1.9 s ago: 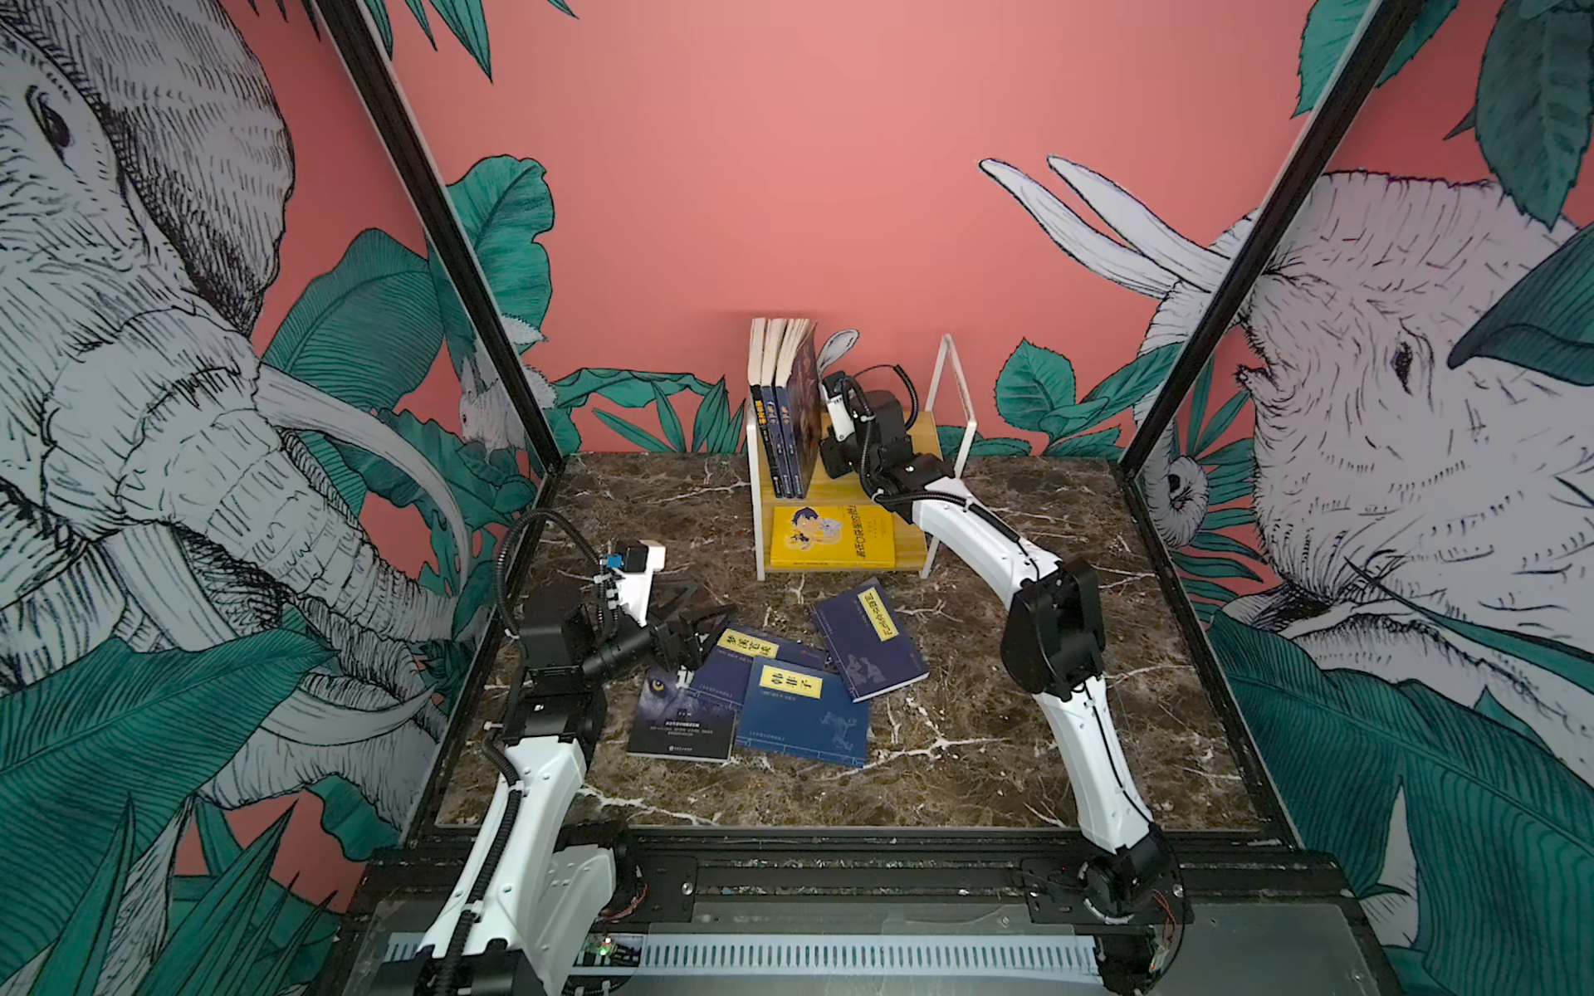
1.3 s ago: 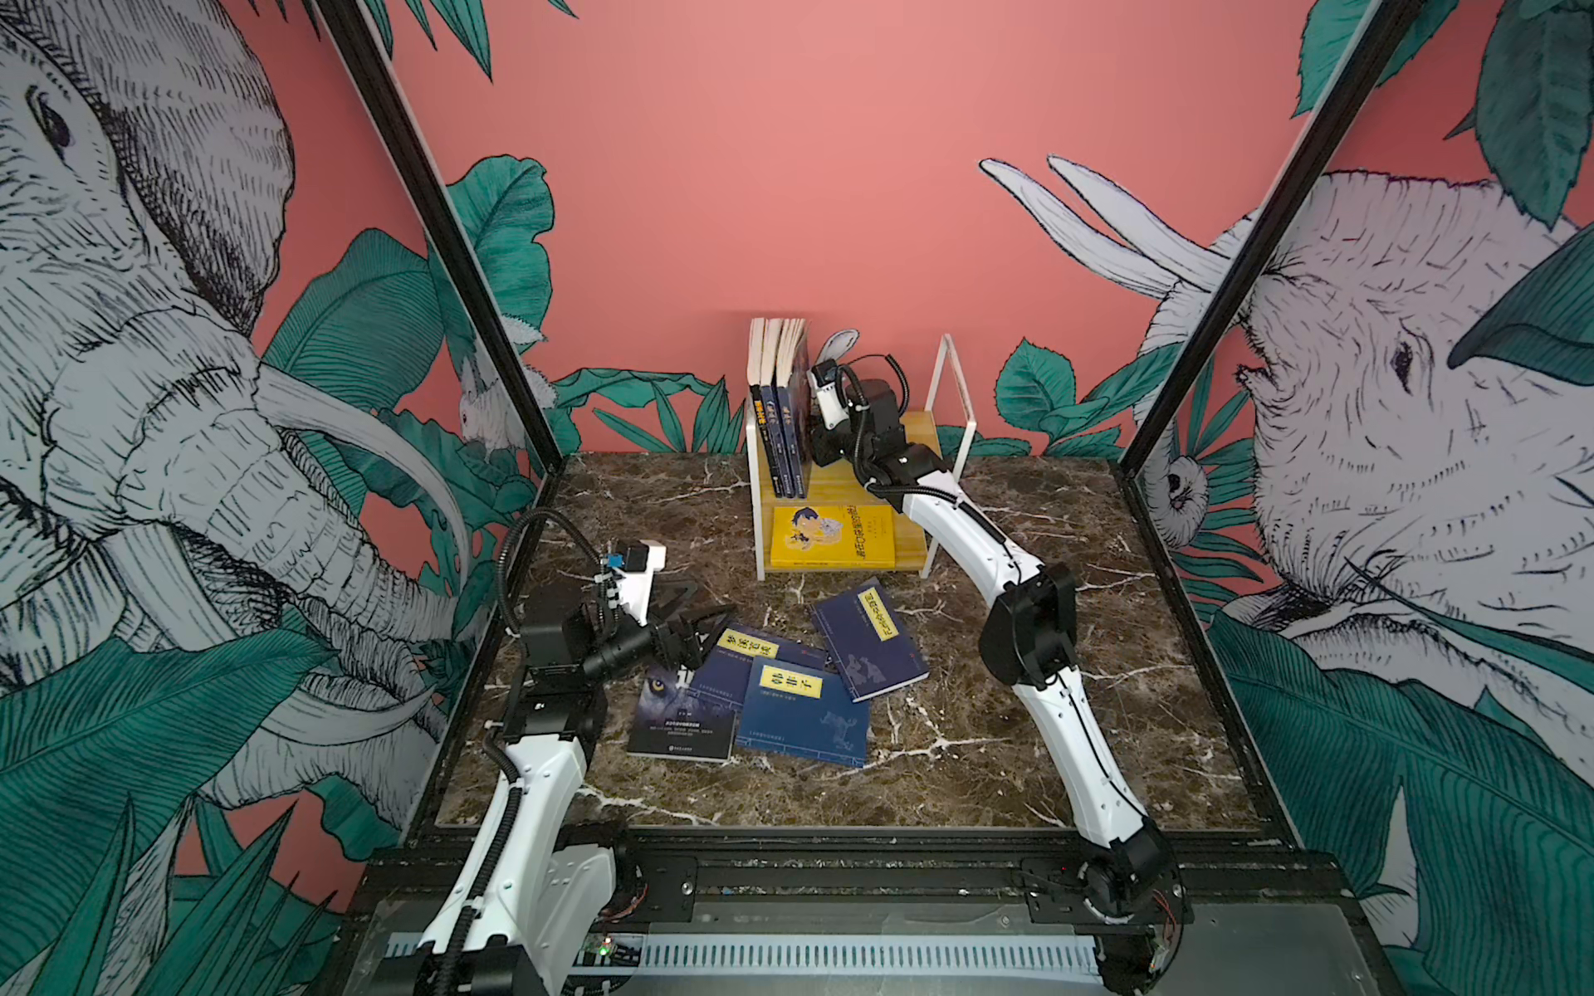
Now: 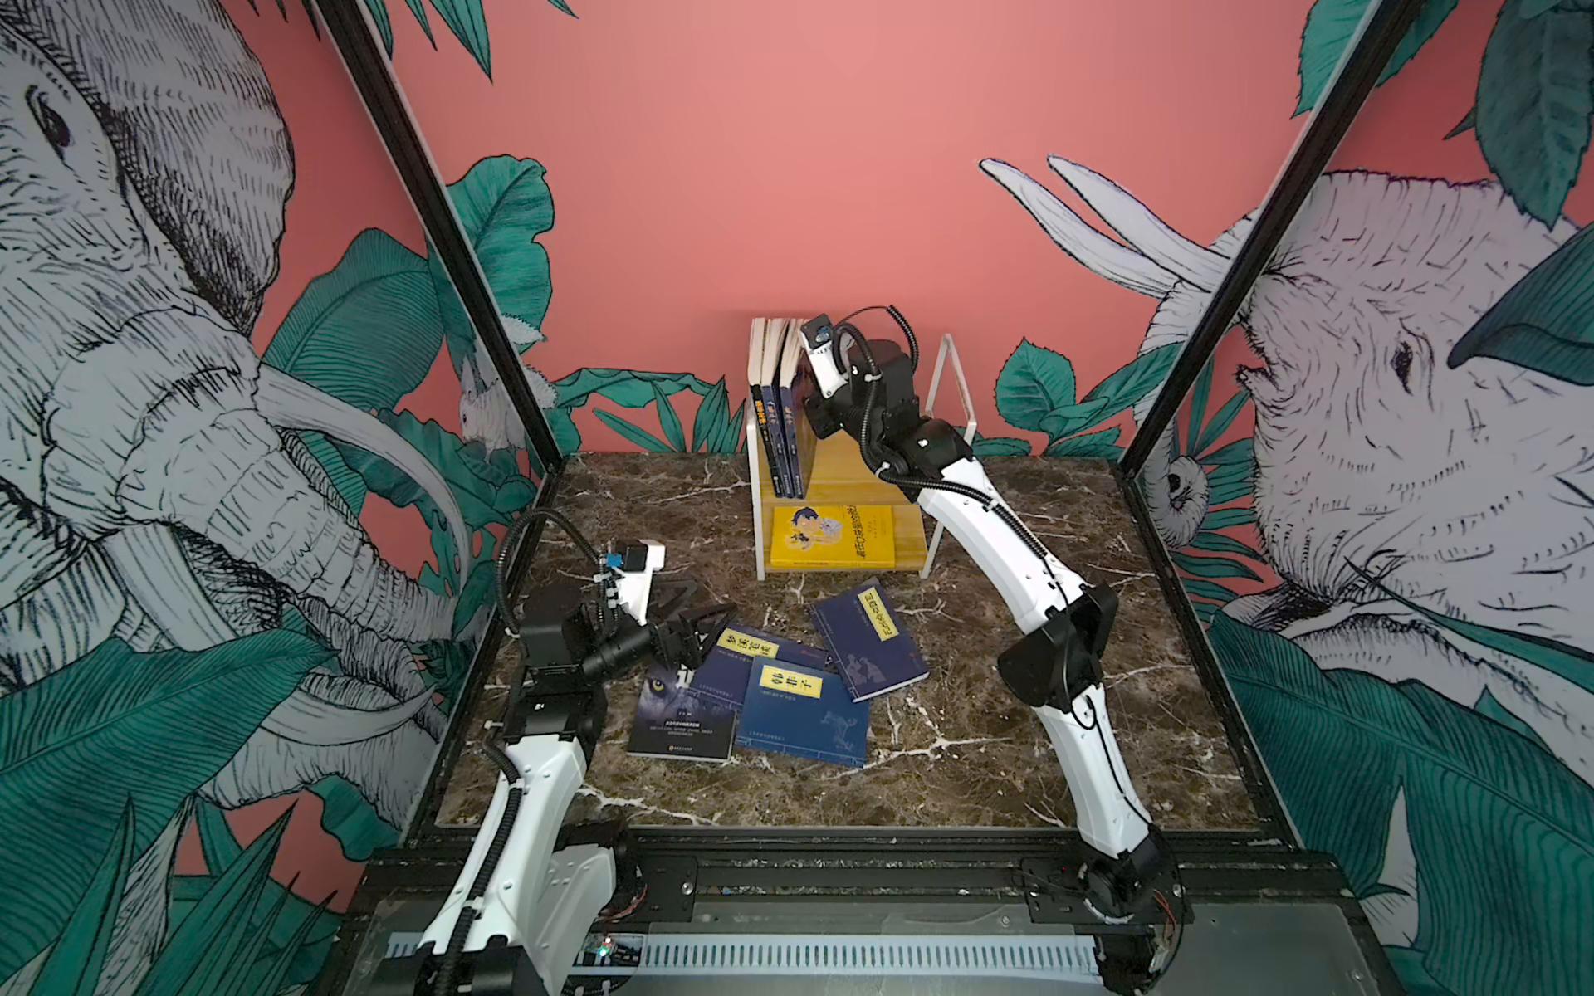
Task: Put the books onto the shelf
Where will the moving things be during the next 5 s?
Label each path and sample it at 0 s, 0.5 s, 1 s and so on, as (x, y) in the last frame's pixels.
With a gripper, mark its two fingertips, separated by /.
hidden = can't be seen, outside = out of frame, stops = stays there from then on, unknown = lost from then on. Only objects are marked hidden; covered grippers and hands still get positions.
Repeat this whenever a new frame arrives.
left gripper: (737, 605)/(705, 657) (737, 605)/(705, 657) (737, 605)/(705, 657) (737, 604)/(705, 657) (737, 603)/(705, 657) (735, 600)/(705, 652) (732, 593)/(702, 637) (755, 635)/(732, 662) (772, 649)/(748, 669) stops
right gripper: (802, 408)/(819, 418) (787, 411)/(807, 418) (784, 412)/(804, 420) (792, 420)/(812, 429) (818, 436)/(835, 450) (894, 505)/(909, 523) (902, 625)/(917, 645) (867, 662)/(879, 690) (838, 682)/(851, 709) (807, 664)/(824, 695) (782, 640)/(804, 669)

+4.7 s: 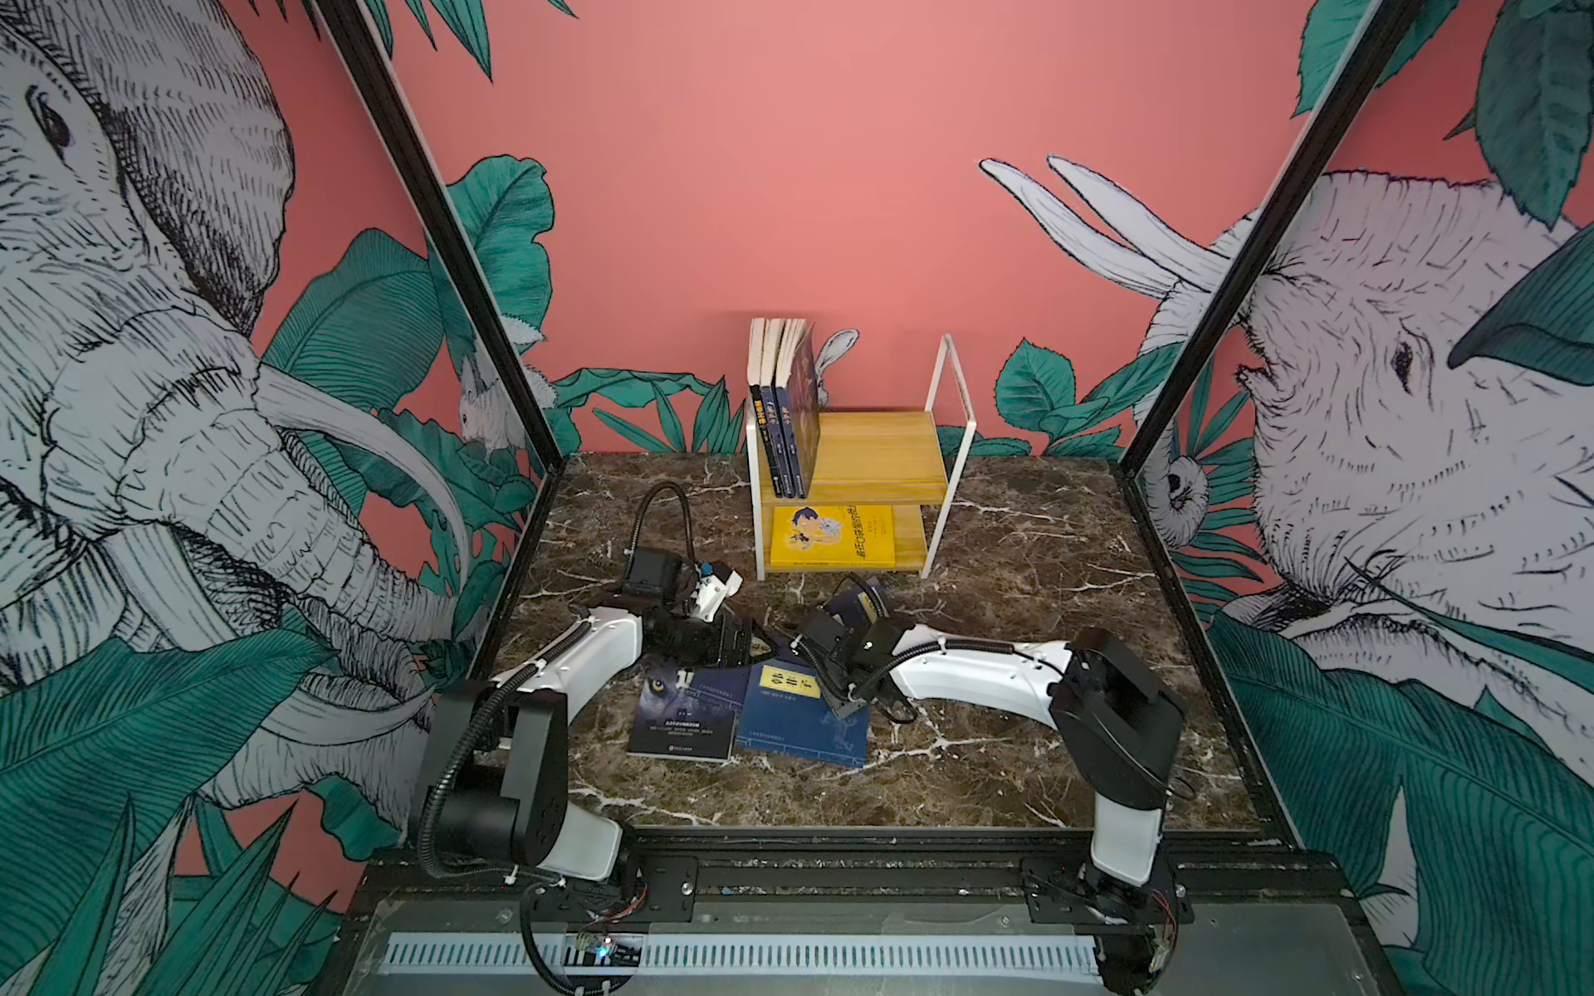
left gripper: (777, 647)/(752, 665) (777, 645)/(752, 665) (777, 645)/(752, 663) (779, 628)/(754, 649) (822, 611)/(802, 633) (847, 606)/(831, 628) (850, 610)/(835, 633) (846, 617)/(831, 643) (848, 616)/(833, 643) (855, 609)/(840, 637) (859, 609)/(842, 636)
right gripper: (794, 647)/(814, 680) (775, 635)/(797, 662) (791, 615)/(811, 645) (840, 606)/(858, 639) (923, 651)/(933, 676) (935, 666)/(946, 688) (930, 663)/(942, 686) stops

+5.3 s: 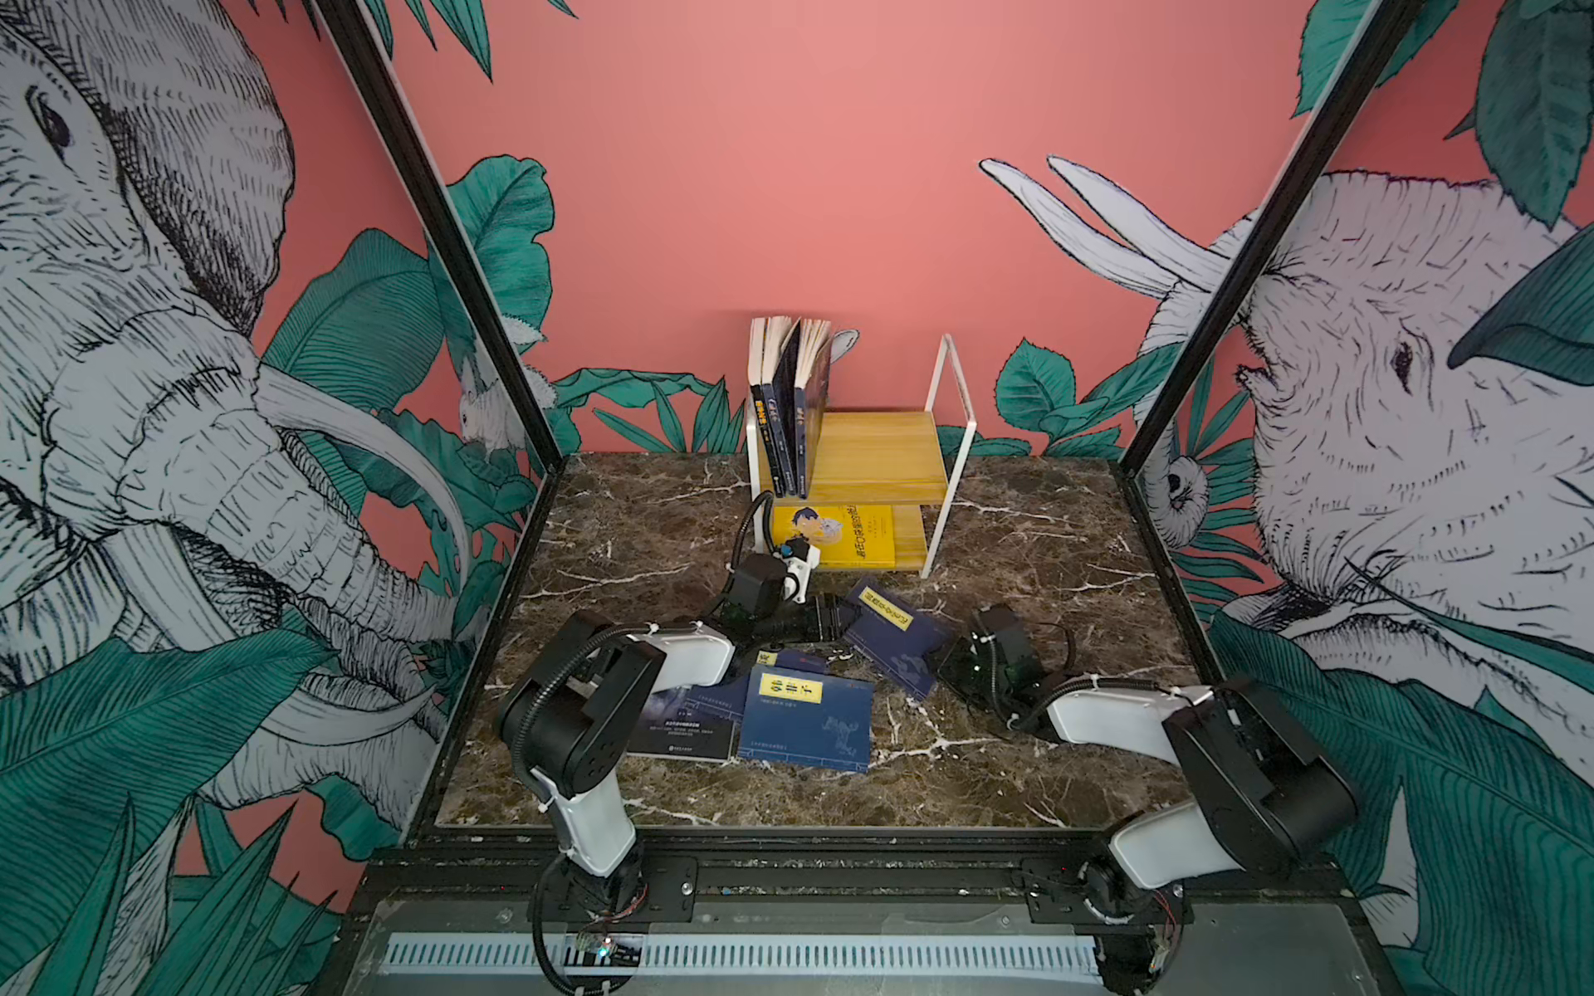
navy book with yellow label: (897, 640) (894, 627) (899, 637) (897, 637) (897, 638) (900, 640) (907, 646) (914, 667) stops
left gripper: (862, 610)/(842, 637) (867, 615)/(844, 640) (864, 615)/(847, 642) (854, 606)/(839, 640) (854, 606)/(839, 638) (855, 598)/(840, 627) (868, 602)/(848, 629) (888, 660)/(864, 681) (860, 625)/(842, 649) (867, 638)/(848, 660) (875, 645)/(856, 665)
right gripper: (927, 657)/(941, 680) (921, 655)/(936, 677) (927, 665)/(941, 687) (932, 667)/(944, 690) (930, 664)/(943, 687) (927, 658)/(942, 680) (935, 667)/(948, 689) (956, 697)/(966, 720) (955, 692)/(965, 715) (951, 679)/(961, 703) (949, 670)/(959, 695)

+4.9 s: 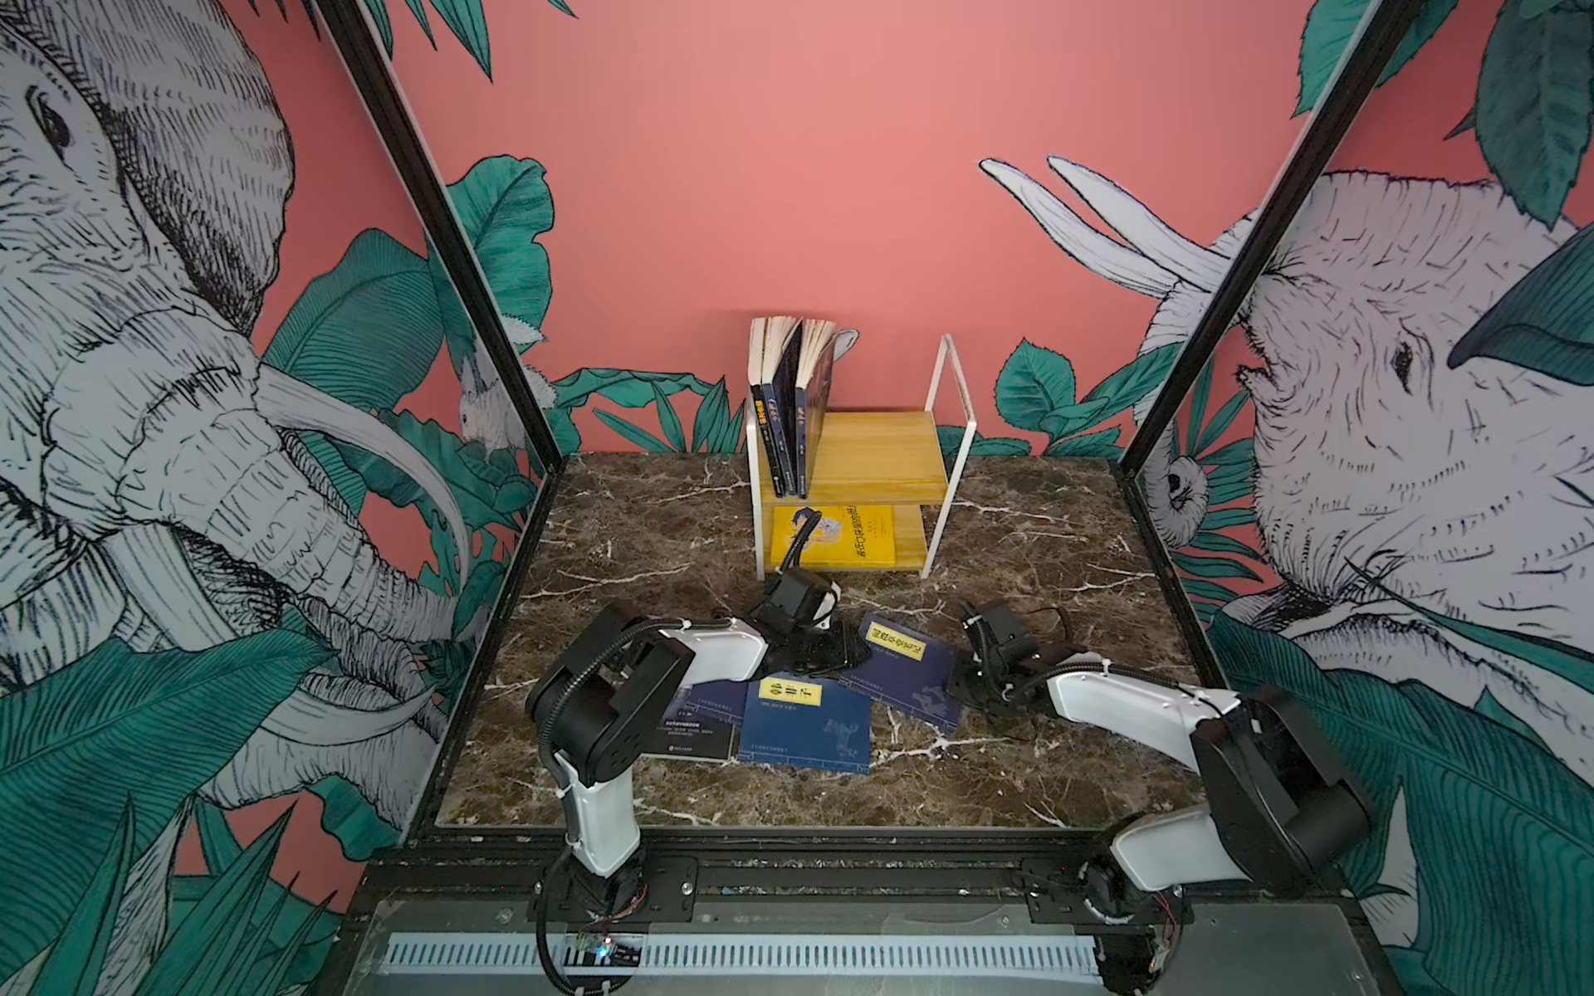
navy book with yellow label: (904, 667) (914, 660) (885, 614) (853, 609) (839, 612) (836, 603) (836, 586) (835, 554) (831, 546) (828, 541) (824, 535)
left gripper: (872, 647)/(852, 667) (884, 640)/(867, 660) (856, 600)/(838, 618) (821, 602)/(804, 619) (807, 607)/(790, 624) (780, 588)/(757, 619) (725, 562)/(706, 608) (708, 569)/(693, 620) stops
right gripper: (949, 670)/(959, 695) (949, 670)/(959, 695) (940, 659)/(950, 690) (842, 662)/(859, 669) (790, 651)/(810, 648) (787, 637)/(804, 634) (788, 620)/(803, 617) (793, 583)/(808, 580) (793, 570)/(808, 568) (792, 563)/(806, 561) (789, 555)/(804, 553)

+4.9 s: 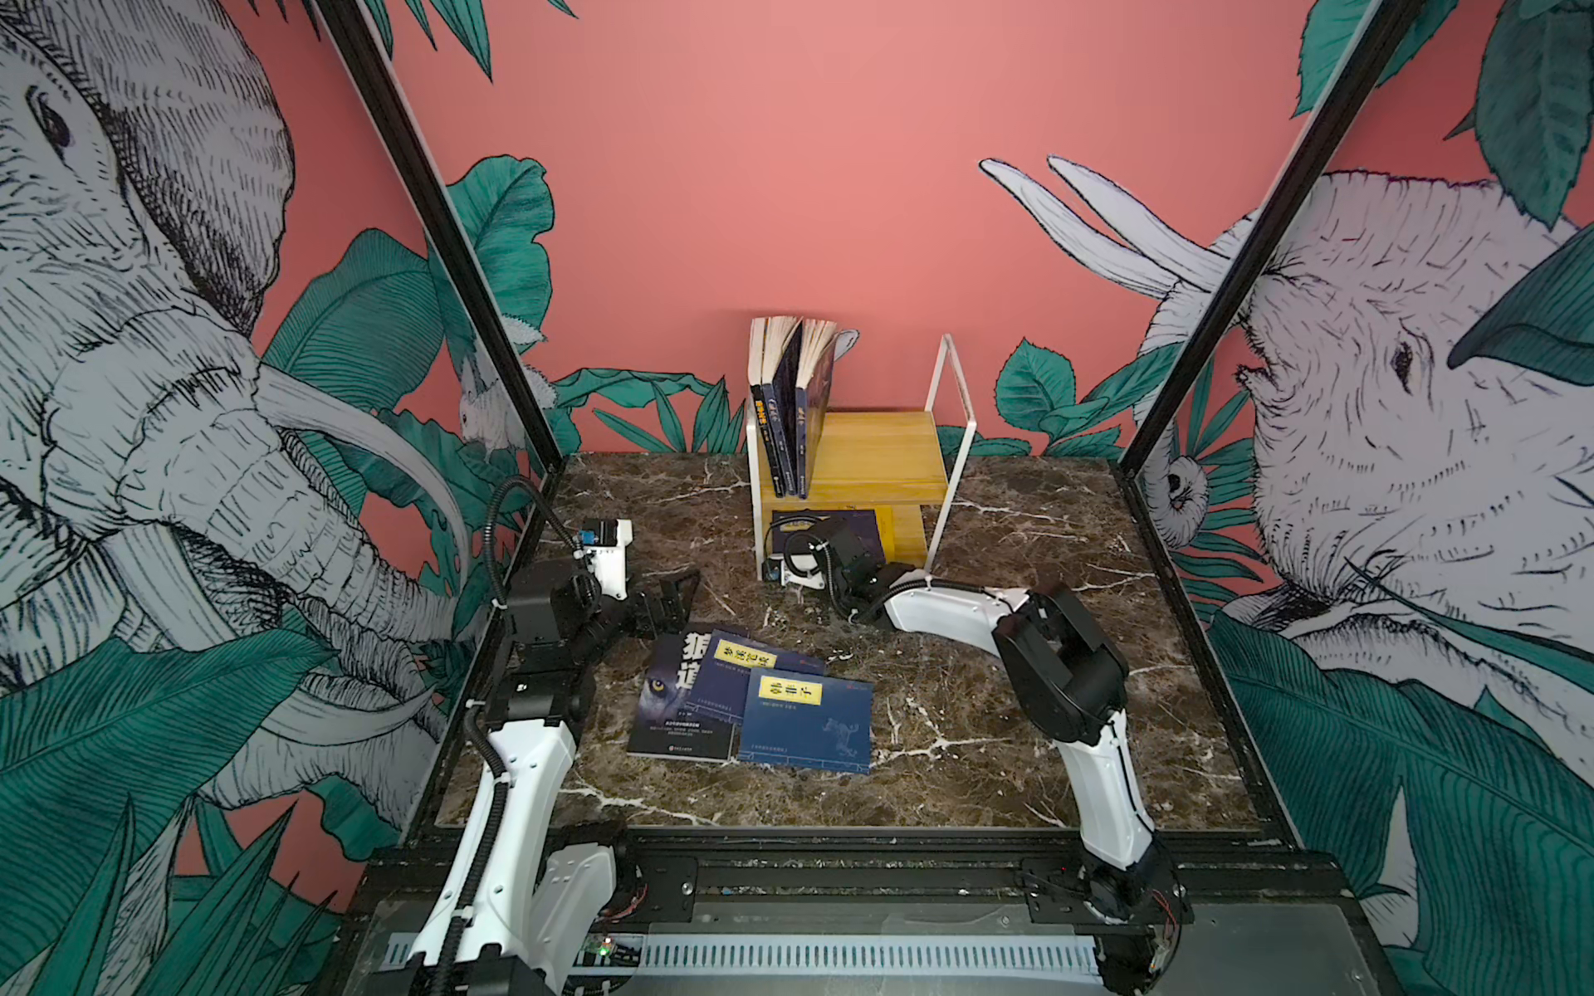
right gripper: (790, 555)/(804, 553) (787, 555)/(802, 553) (787, 546)/(802, 544) (784, 547)/(799, 544) (782, 548)/(797, 545) (782, 548)/(797, 545) (782, 548)/(797, 545) (788, 548)/(806, 544) (792, 548)/(812, 543) (790, 546)/(810, 541) (804, 589)/(827, 580)

